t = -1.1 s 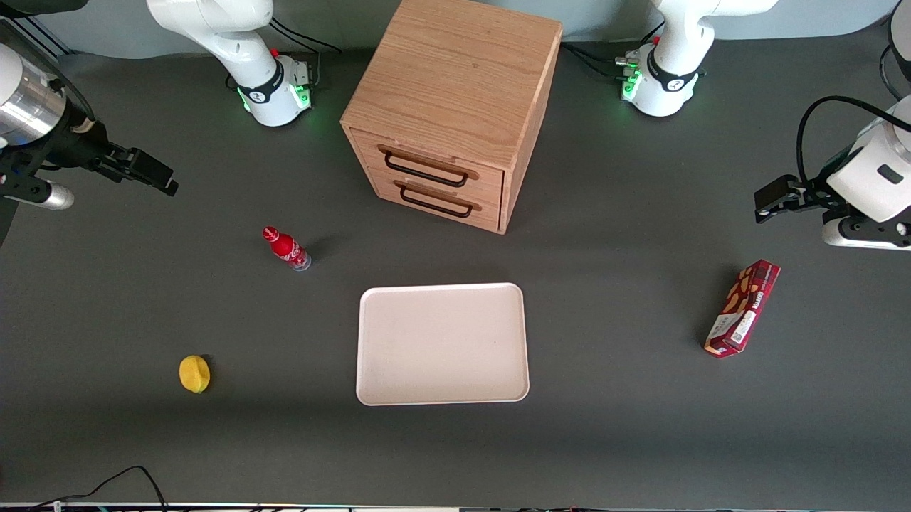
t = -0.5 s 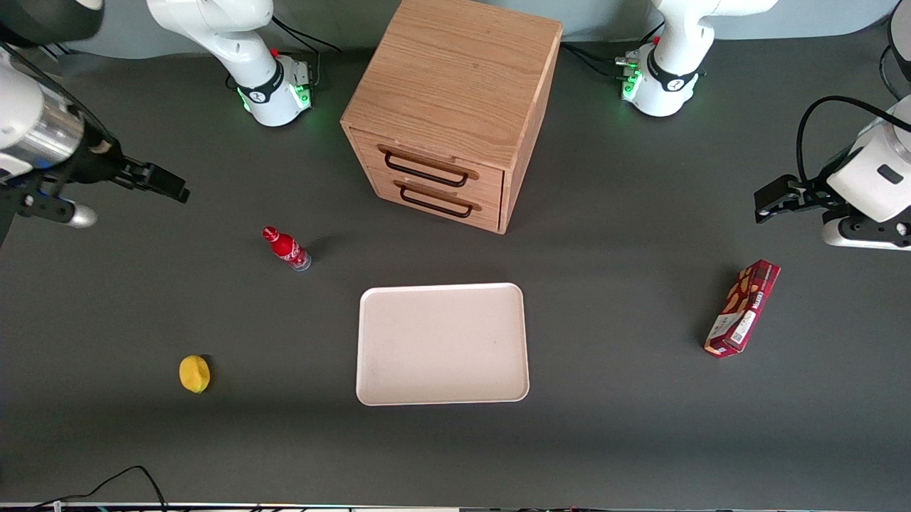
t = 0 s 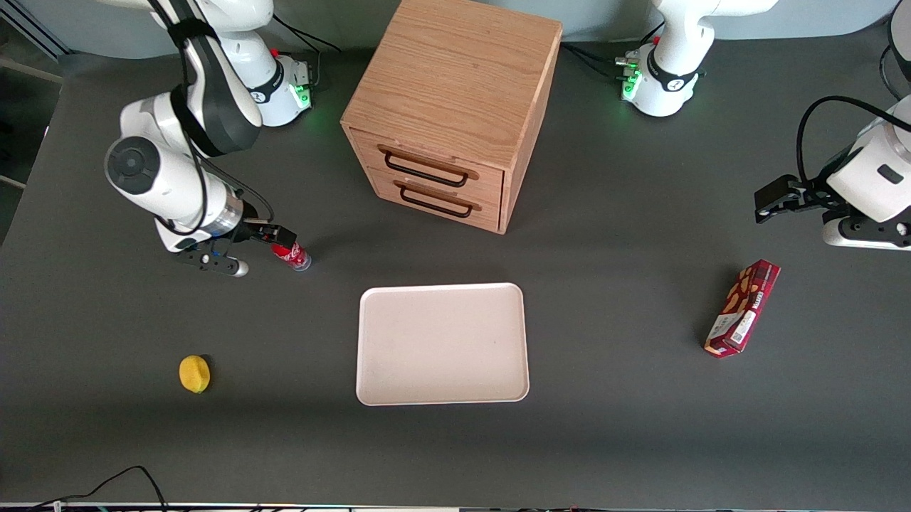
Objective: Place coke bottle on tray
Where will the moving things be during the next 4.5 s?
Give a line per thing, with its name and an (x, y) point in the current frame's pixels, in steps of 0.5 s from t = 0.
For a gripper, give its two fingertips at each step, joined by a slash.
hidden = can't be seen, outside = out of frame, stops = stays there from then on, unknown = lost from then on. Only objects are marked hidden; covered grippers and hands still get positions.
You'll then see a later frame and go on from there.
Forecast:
red coke bottle: (288, 249) (287, 249) (273, 251) (259, 253) (249, 257) (303, 302) (356, 347) (374, 363) stops
left gripper: (289, 247)/(295, 236) (290, 249)/(300, 238) (268, 248)/(277, 237) (246, 247)/(254, 236) (228, 249)/(235, 238) (286, 300)/(292, 289) (343, 351)/(349, 340) (300, 329)/(306, 318) (206, 270)/(211, 258) (149, 235)/(155, 223)

